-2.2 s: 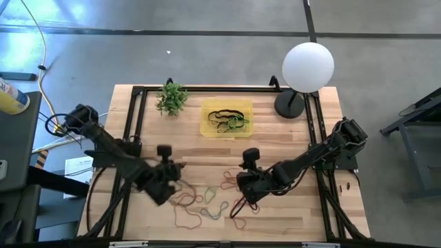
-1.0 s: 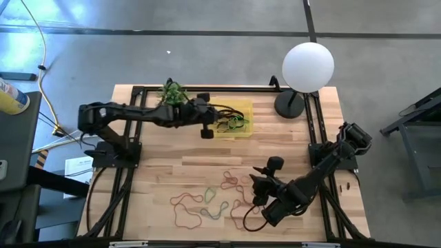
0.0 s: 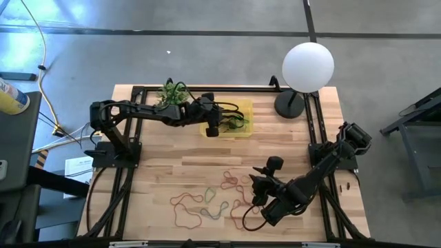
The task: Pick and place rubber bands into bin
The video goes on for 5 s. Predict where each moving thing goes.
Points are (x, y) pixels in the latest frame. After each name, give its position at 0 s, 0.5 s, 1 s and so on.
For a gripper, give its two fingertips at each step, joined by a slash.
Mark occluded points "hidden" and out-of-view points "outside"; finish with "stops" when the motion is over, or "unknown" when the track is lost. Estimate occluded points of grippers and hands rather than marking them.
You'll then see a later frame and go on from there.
robot's left gripper: (223, 110)/(224, 117) (222, 118)/(222, 125) (205, 154)/(203, 159) (208, 185)/(204, 190) (211, 181)/(208, 186) (214, 184)/(212, 189) (215, 186)/(213, 191) (215, 189)/(212, 193) (213, 191)/(213, 191) (217, 178)/(217, 178) (223, 139)/(223, 139)

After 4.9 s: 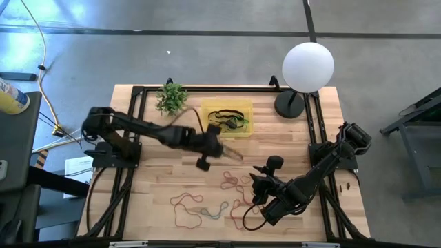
robot's left gripper: (222, 149)/(222, 149) (218, 112)/(218, 112) (220, 110)/(220, 110) (221, 112)/(221, 114) (223, 109)/(222, 118) (216, 116)/(214, 125) (199, 153)/(196, 160) (192, 178)/(189, 184) (182, 181)/(182, 188) stops
robot's right gripper: (251, 172)/(253, 166) (250, 172)/(253, 166) (250, 172)/(253, 166) (251, 173)/(253, 166) (251, 173)/(253, 166) (251, 172)/(253, 166) (251, 172)/(253, 166) (237, 179)/(237, 172) (235, 181)/(235, 175) stops

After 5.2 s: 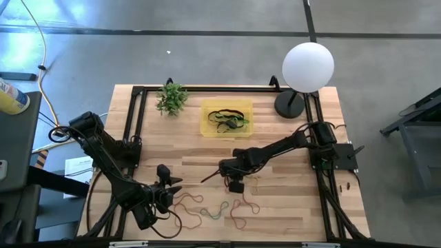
coiled red rubber band: (229, 180) hidden hidden hidden hidden hidden (229, 114) stops
robot's right gripper: (234, 178)/(234, 178) (234, 177)/(234, 177) (232, 175)/(232, 175) (232, 169)/(232, 169) (231, 154)/(231, 154) (232, 119)/(232, 119) (237, 101)/(237, 101) (238, 107)/(238, 107) (236, 113)/(238, 111) (231, 126)/(233, 117) (228, 152)/(227, 144)

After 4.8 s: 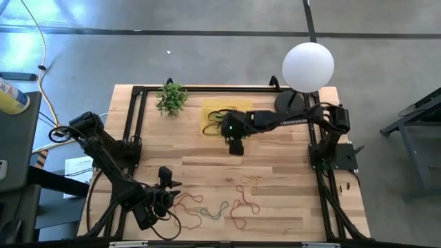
robot's left gripper: (182, 184)/(181, 190) (187, 178)/(186, 184) (192, 172)/(191, 179) stops
robot's right gripper: (227, 141)/(228, 133) (233, 163)/(233, 154) (246, 181)/(246, 173) (252, 195)/(253, 187) (255, 195)/(255, 188) (256, 194)/(257, 188) (256, 198)/(257, 192) (255, 200)/(256, 195) (255, 195)/(255, 195) (255, 190)/(255, 190) (255, 186)/(255, 186)

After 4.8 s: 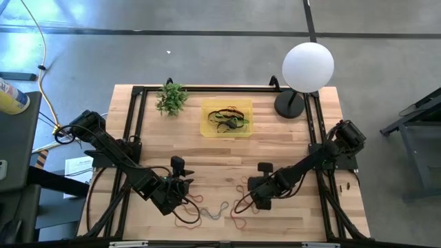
yellow rubber band: (251, 183) (251, 183) (251, 183) (251, 183) (251, 183) (250, 179) (249, 170) (244, 155) (236, 134) (233, 116) (233, 114)
robot's right gripper: (255, 186)/(255, 186) (257, 189)/(257, 185) (257, 190)/(256, 182) (256, 187)/(255, 184) (256, 185)/(256, 185) (253, 178)/(253, 178) (249, 165)/(249, 165) (245, 151)/(245, 151) (235, 128)/(235, 128) (237, 106)/(237, 106) (237, 104)/(237, 104)

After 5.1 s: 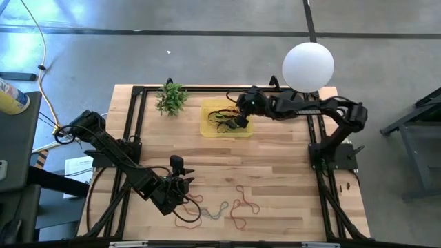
robot's left gripper: (194, 171)/(194, 178) (194, 171)/(194, 177) (191, 183)/(189, 189) (189, 189)/(186, 195) (191, 191)/(189, 197) (192, 195)/(189, 201) (191, 193)/(188, 200) (186, 192)/(184, 198) (184, 194)/(184, 194) (186, 191)/(186, 191) (195, 182)/(195, 182)
robot's right gripper: (236, 105)/(236, 105) (233, 113)/(235, 108) (228, 129)/(229, 121) (227, 153)/(226, 146) (233, 173)/(231, 165) (238, 181)/(237, 173) (241, 184)/(241, 177) stops

